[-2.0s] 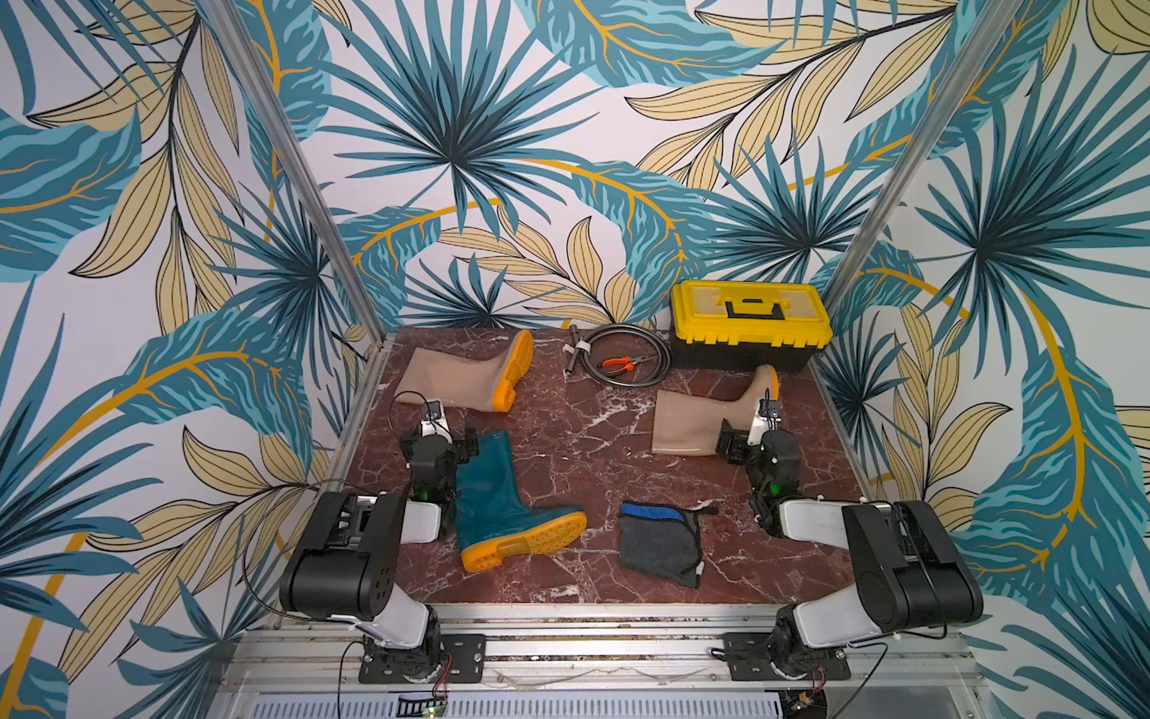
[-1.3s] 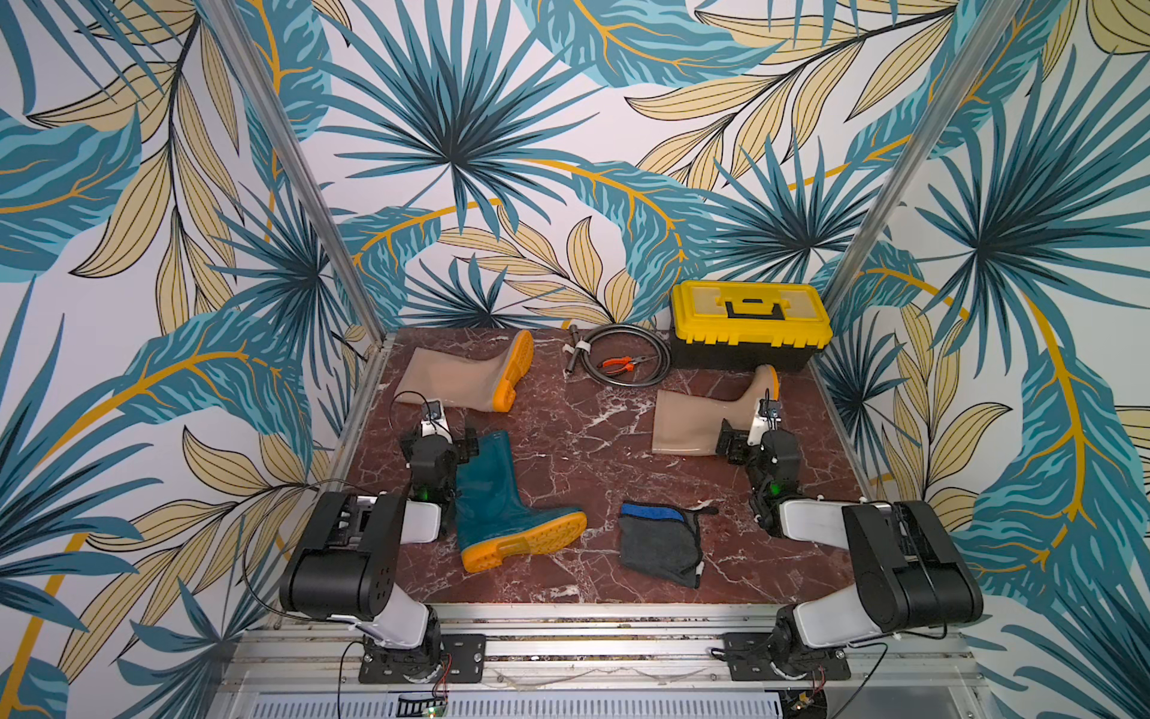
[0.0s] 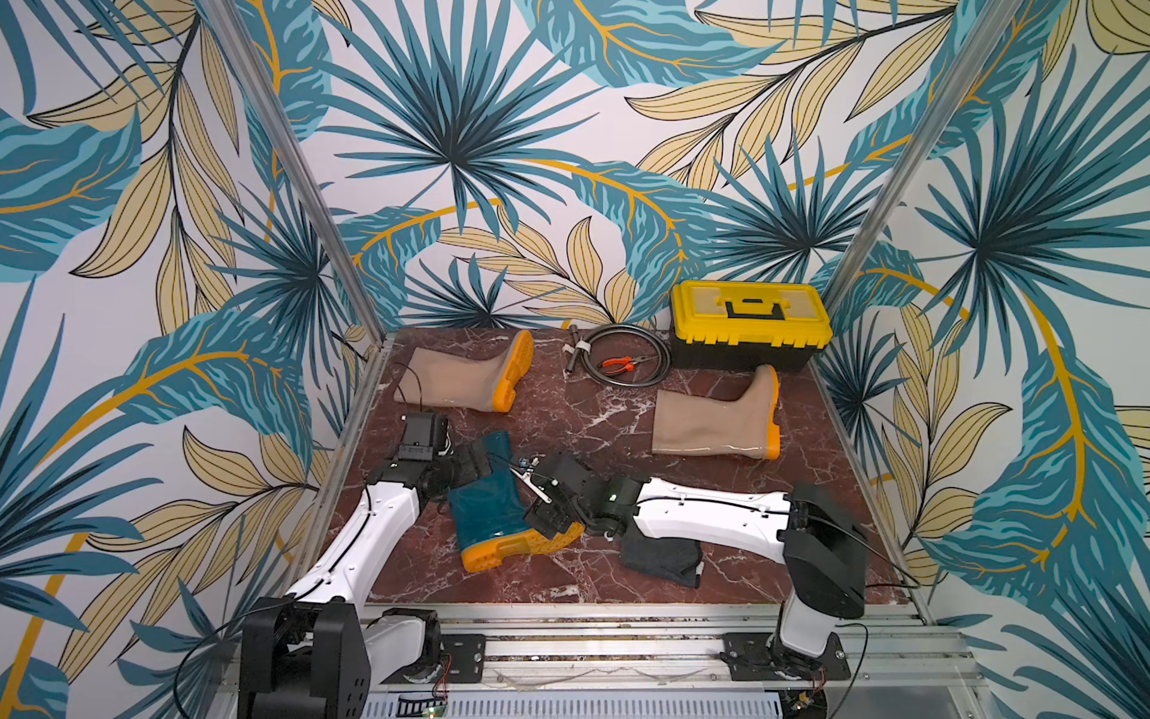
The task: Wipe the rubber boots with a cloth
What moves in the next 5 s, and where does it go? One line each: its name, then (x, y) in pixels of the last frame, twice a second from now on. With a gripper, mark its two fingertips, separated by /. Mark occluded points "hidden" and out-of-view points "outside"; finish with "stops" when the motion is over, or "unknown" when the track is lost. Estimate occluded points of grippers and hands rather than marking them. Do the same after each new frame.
teal rubber boot with orange sole: (509, 509) (510, 509) (517, 510) (516, 498) (518, 493) (537, 487) (563, 478) (571, 475) stops
grey cloth with blue trim: (661, 543) (661, 543) (661, 543) (661, 543) (661, 543) (661, 543) (661, 543) (661, 543) (658, 544) (680, 543) (662, 486)
robot's left gripper: (447, 476)/(488, 458) (475, 517)/(513, 497) (485, 520)/(516, 502) (495, 518)/(511, 509) (527, 501)/(544, 490) (473, 489)/(496, 469) (480, 482)/(505, 463) (485, 461)/(509, 444) (485, 467)/(512, 447) (477, 466)/(502, 449) (485, 465)/(502, 450)
robot's right gripper: (532, 509)/(559, 469) (584, 450)/(612, 426) (551, 525)/(570, 508) (553, 529)/(563, 523) (590, 446)/(616, 446) (554, 472)/(576, 474) (611, 456)/(616, 456) (632, 477)/(678, 475) (622, 538)/(666, 533) (664, 533)/(667, 533) (661, 457)/(665, 456)

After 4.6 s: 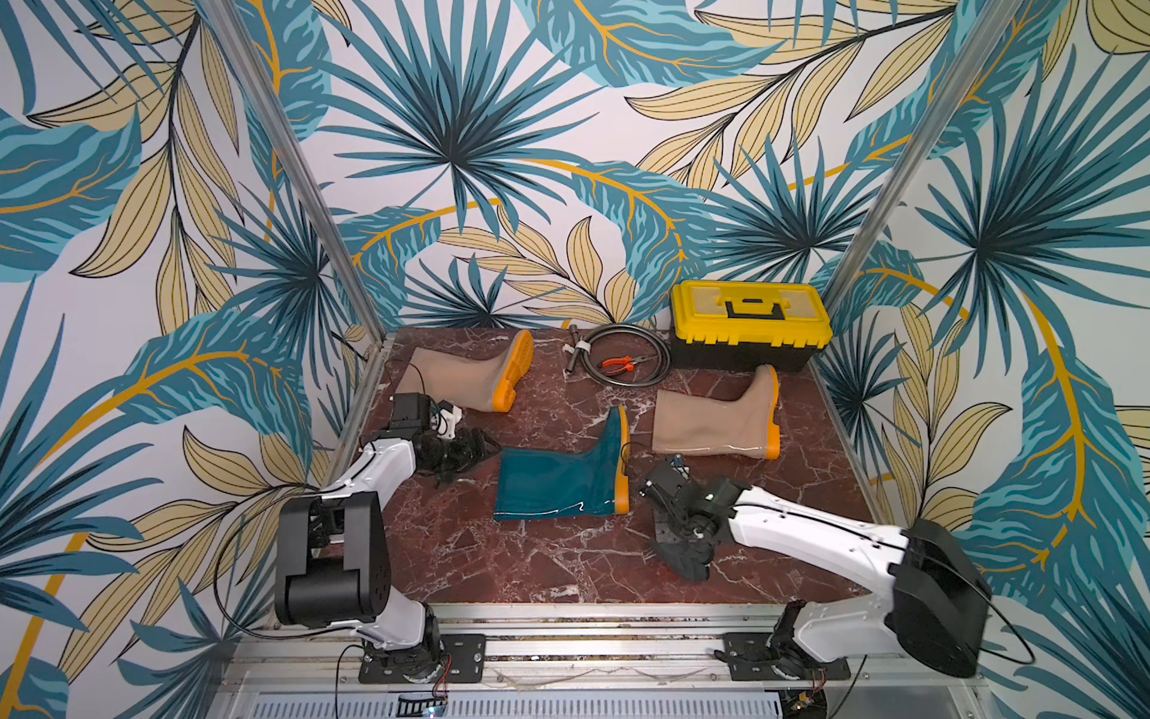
teal rubber boot with orange sole: (571, 475) (571, 475) (585, 482) (587, 490) stops
grey cloth with blue trim: (683, 543) (659, 477) (608, 466) (556, 484) (555, 491) (572, 484) (552, 484) (595, 479) (552, 487) (595, 473) (543, 484)
robot's left gripper: (477, 465)/(500, 448) (490, 466)/(506, 452) (524, 481)/(525, 481) stops
robot's right gripper: (670, 524)/(673, 524) (654, 452)/(658, 452) (606, 453)/(609, 452) (530, 474)/(533, 474) (520, 494)/(536, 490) (569, 469)/(572, 468) (528, 483)/(531, 482) (605, 471)/(608, 470) (524, 486)/(527, 485) (605, 457)/(608, 456) (527, 479)/(529, 479)

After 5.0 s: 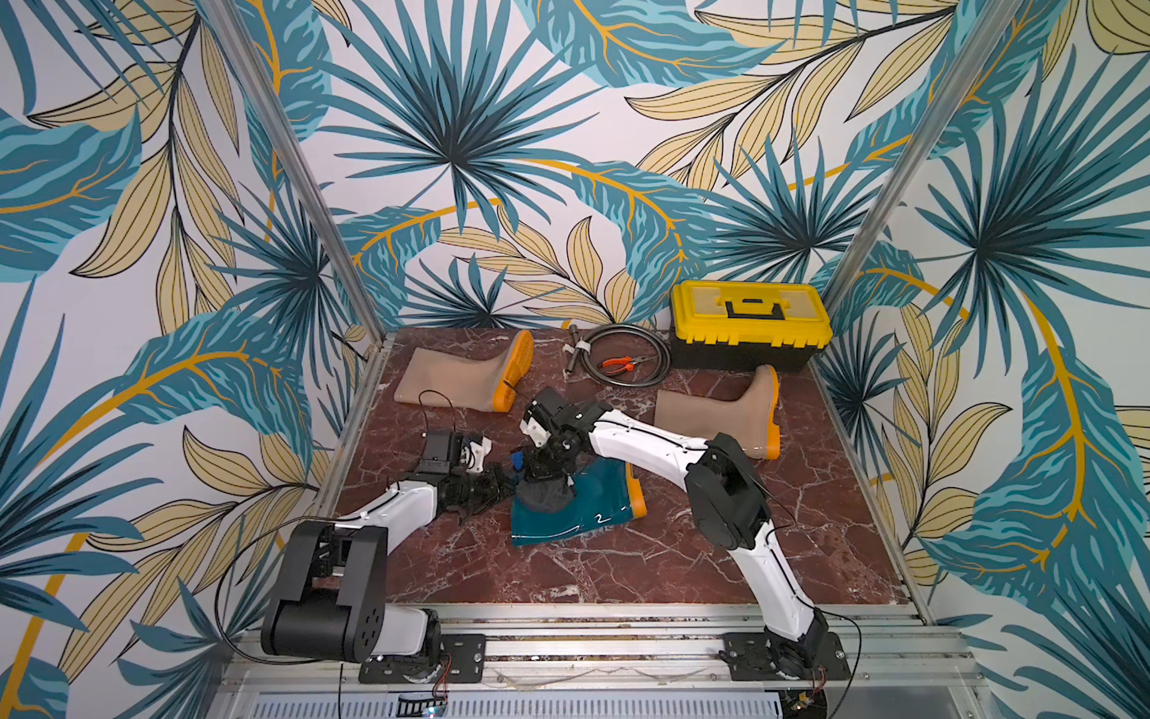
teal rubber boot with orange sole: (584, 493) (597, 487) (597, 487) (597, 487) (596, 488) (595, 489) (595, 493) (598, 493) (601, 492) stops
grey cloth with blue trim: (543, 484) (620, 451) (575, 475) (613, 439) (583, 474) (554, 509) (552, 512) (568, 512) (572, 511) (609, 498) (600, 503)
robot's left gripper: (520, 488)/(520, 488) (530, 481)/(531, 480) (531, 482)/(531, 482) (531, 482)/(531, 482) (531, 482)/(531, 482) (522, 488)/(533, 477) (518, 498)/(530, 487) (518, 508)/(528, 498) (535, 511)/(538, 508) (528, 521)/(539, 509) (552, 512)/(560, 504)
robot's right gripper: (527, 480)/(529, 479) (617, 442)/(619, 441) (562, 465)/(564, 463) (605, 429)/(607, 427) (559, 481)/(562, 480) (528, 500)/(560, 495) (541, 511)/(550, 508) (569, 498)/(571, 498) (560, 506)/(562, 506) (602, 494)/(604, 493) (587, 501)/(589, 500)

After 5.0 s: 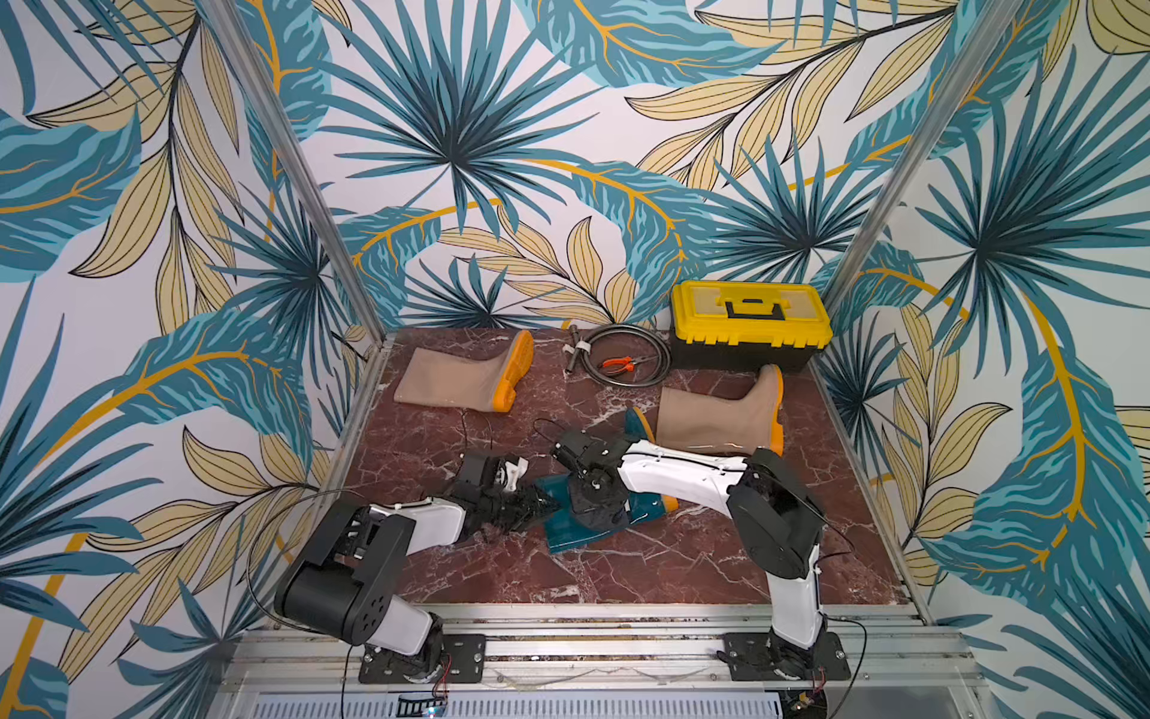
grey cloth with blue trim: (600, 503) (600, 503) (602, 503) (600, 502) (629, 491) (633, 484) (599, 493) (609, 501) (590, 525) (622, 521) (583, 520)
robot's left gripper: (552, 513)/(560, 506) (544, 515)/(555, 504) (540, 514)/(550, 504) (554, 503)/(556, 501) (553, 498)/(554, 496) (552, 495)/(553, 494) (548, 497)/(549, 495) (552, 488)/(553, 487) stops
robot's right gripper: (587, 501)/(589, 500) (590, 501)/(592, 500) (590, 501)/(592, 500) (589, 497)/(591, 497) (586, 489)/(588, 488) (617, 480)/(619, 479) (558, 495)/(560, 495) (616, 489)/(618, 489) (556, 518)/(558, 517) (642, 496)/(644, 496) (570, 517)/(572, 516)

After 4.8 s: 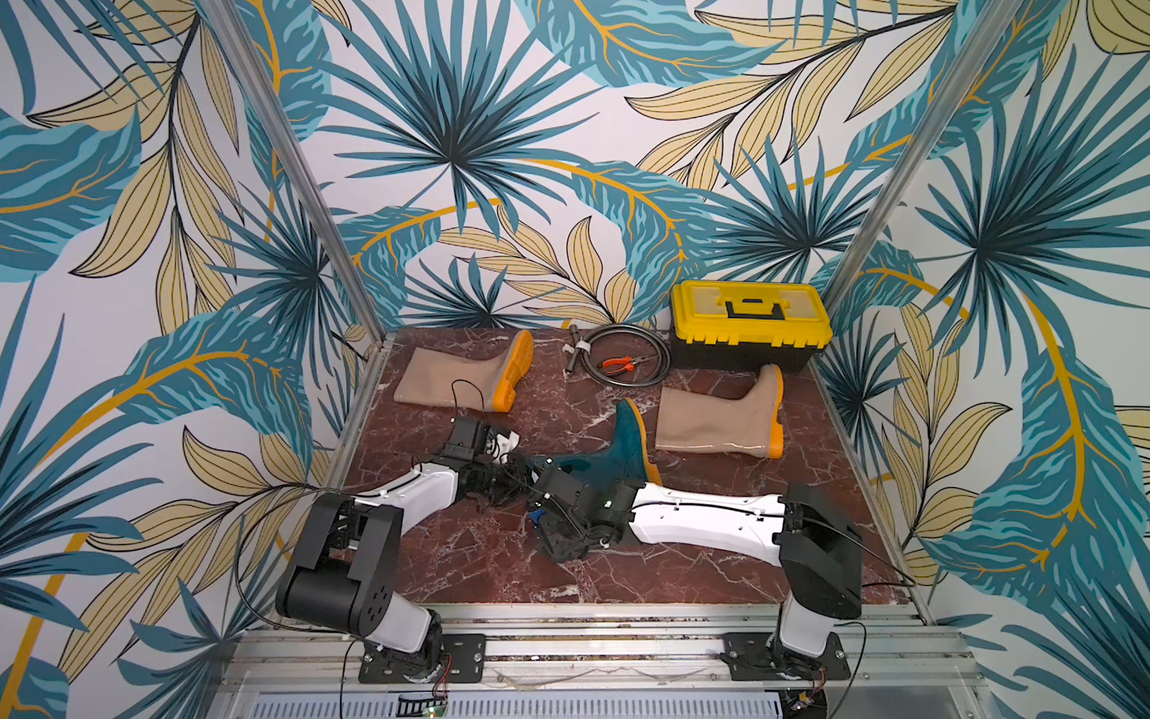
teal rubber boot with orange sole: (595, 476) (593, 475) (593, 480) (595, 480) (591, 480) (591, 478) (589, 473) (588, 472) (579, 473) (519, 487) (528, 499)
grey cloth with blue trim: (557, 534) (636, 493) (604, 466) (643, 412) (609, 460) (634, 412) (642, 476) (644, 468) (643, 502) (651, 493) (680, 485)
robot's left gripper: (544, 485)/(545, 484) (540, 476)/(542, 476) (544, 481)/(546, 481) (539, 482)/(541, 482) (539, 478)/(541, 478) (537, 478)/(539, 478) (537, 465)/(539, 464) (536, 467)/(538, 467) (530, 462)/(532, 461) (494, 436)/(497, 435) (577, 467)/(580, 468)
robot's right gripper: (553, 524)/(555, 523) (625, 481)/(627, 480) (600, 460)/(602, 459) (638, 401)/(640, 400) (607, 455)/(608, 453) (627, 401)/(629, 400) (639, 506)/(641, 506) (629, 400)/(631, 399) (638, 487)/(640, 487) (647, 457)/(649, 457) (671, 477)/(673, 477)

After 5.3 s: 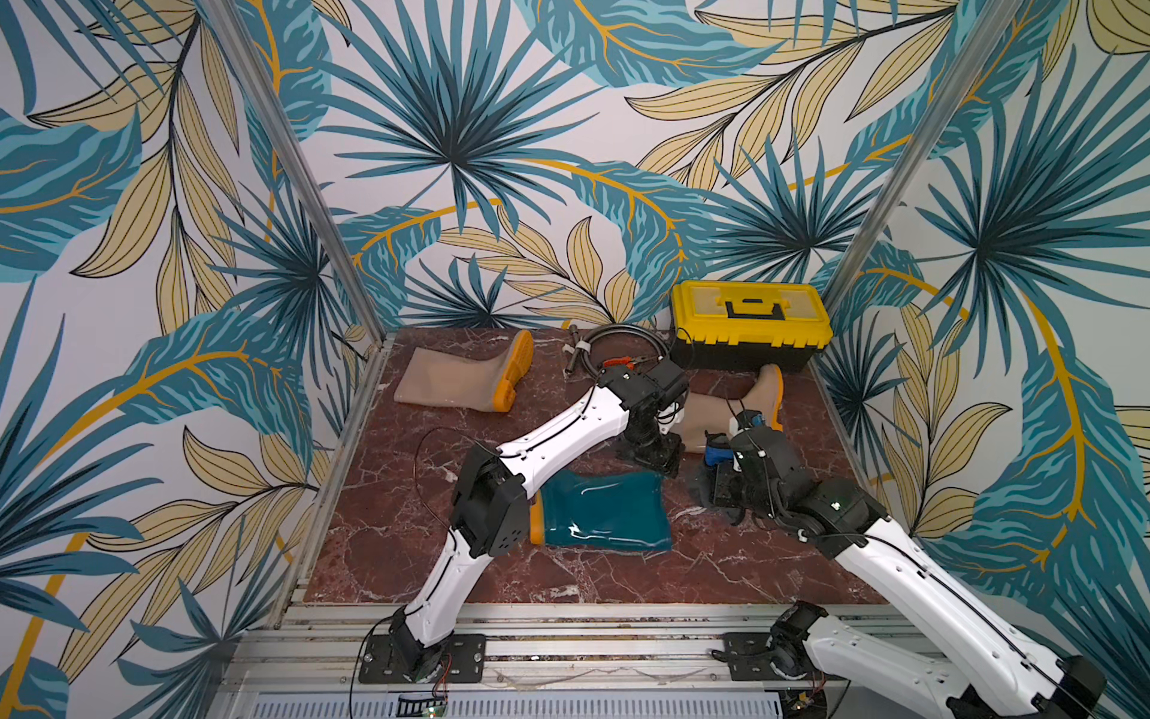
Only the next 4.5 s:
grey cloth with blue trim: (717, 482) (677, 476) (608, 467) (586, 467) (580, 470) (577, 477) (601, 484) (661, 491) (577, 493) (674, 485)
robot's left gripper: (646, 466)/(672, 475) (537, 456)/(574, 463) (551, 494)/(574, 494) (539, 485)/(565, 485) (533, 507)/(557, 505) stops
robot's right gripper: (713, 473)/(715, 473) (682, 475)/(684, 475) (591, 450)/(593, 451) (589, 462)/(591, 463) (561, 462)/(574, 463) (562, 477)/(584, 476) (591, 485)/(593, 485) (652, 484)/(654, 484) (572, 489)/(574, 489) (668, 479)/(670, 479)

